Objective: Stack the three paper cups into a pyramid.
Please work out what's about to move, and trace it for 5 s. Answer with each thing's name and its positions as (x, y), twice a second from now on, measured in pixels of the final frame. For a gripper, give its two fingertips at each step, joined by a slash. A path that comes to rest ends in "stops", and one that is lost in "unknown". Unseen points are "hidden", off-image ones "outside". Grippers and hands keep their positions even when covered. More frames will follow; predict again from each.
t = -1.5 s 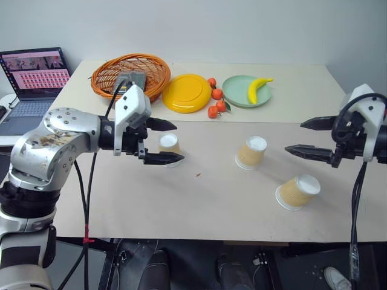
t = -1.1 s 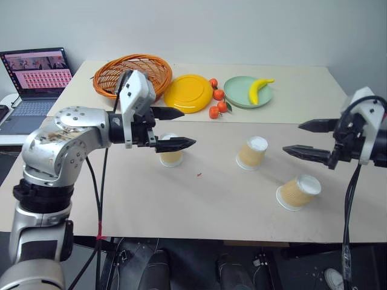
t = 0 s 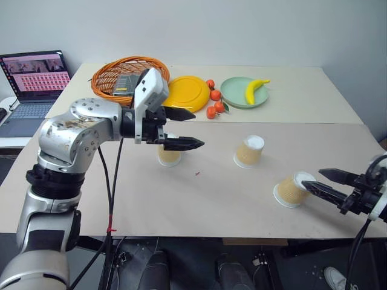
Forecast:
tan paper cup: (294, 189) (294, 178) (294, 168) (290, 157) (254, 154) (217, 150) (196, 154) (198, 161) (198, 163) (200, 162) (198, 166)
left gripper: (196, 117)/(204, 143) (189, 115)/(198, 141) (181, 113)/(192, 140) (169, 115)/(181, 141) (159, 125)/(173, 150) (149, 136)/(165, 159) (144, 143)/(159, 169) (142, 136)/(157, 164) (145, 128)/(160, 157) (152, 130)/(164, 160) (162, 135)/(169, 167)
right gripper: (318, 171)/(301, 182) (312, 160)/(296, 173) (306, 149)/(291, 163) (298, 138)/(282, 154) (257, 133)/(246, 152) (216, 129)/(210, 151) (194, 133)/(188, 154) (196, 142)/(190, 162) (201, 143)/(193, 166) (229, 136)/(221, 155) (269, 141)/(257, 158)

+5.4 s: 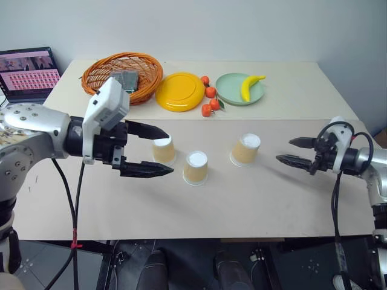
tan paper cup: (246, 150) (246, 150) (246, 150) (242, 144) (231, 167) (225, 170) stops
left gripper: (169, 137)/(174, 170) (169, 136)/(175, 169) (166, 132)/(173, 164) (164, 135)/(171, 167) (169, 140)/(176, 172) (171, 141)/(178, 173) (168, 138)/(176, 170) (161, 137)/(171, 167) (113, 161)/(132, 176) (128, 158)/(151, 169) (148, 144)/(168, 158)
right gripper: (288, 142)/(276, 157) (262, 140)/(252, 153) (251, 135)/(238, 148) (248, 125)/(235, 143) (235, 148)/(224, 167) (227, 152)/(218, 171) (220, 150)/(215, 170) (253, 98)/(246, 123) (261, 125)/(260, 147) (268, 124)/(268, 148) (275, 126)/(273, 150)

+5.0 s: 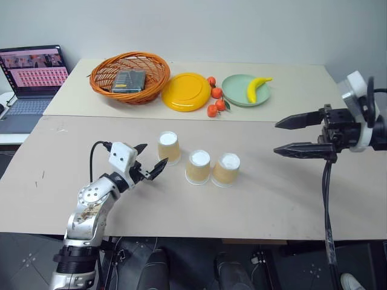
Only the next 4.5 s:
tan paper cup: (167, 149) (167, 149) (180, 131) (192, 113) (212, 119) (219, 137) (220, 141) (221, 142) stops
left gripper: (148, 144)/(168, 158) (158, 130)/(178, 143) (174, 109)/(192, 124) (189, 89)/(206, 105) (216, 92)/(229, 111) (227, 114)/(236, 134) (230, 119)/(237, 139) (229, 120)/(238, 139) (229, 121)/(238, 142) (229, 107)/(241, 132)
right gripper: (275, 126)/(273, 150) (281, 127)/(279, 152) (286, 132)/(282, 156) (290, 136)/(285, 160) (296, 140)/(287, 162) (301, 139)/(288, 159) (302, 136)/(289, 157) (303, 134)/(289, 155) stops

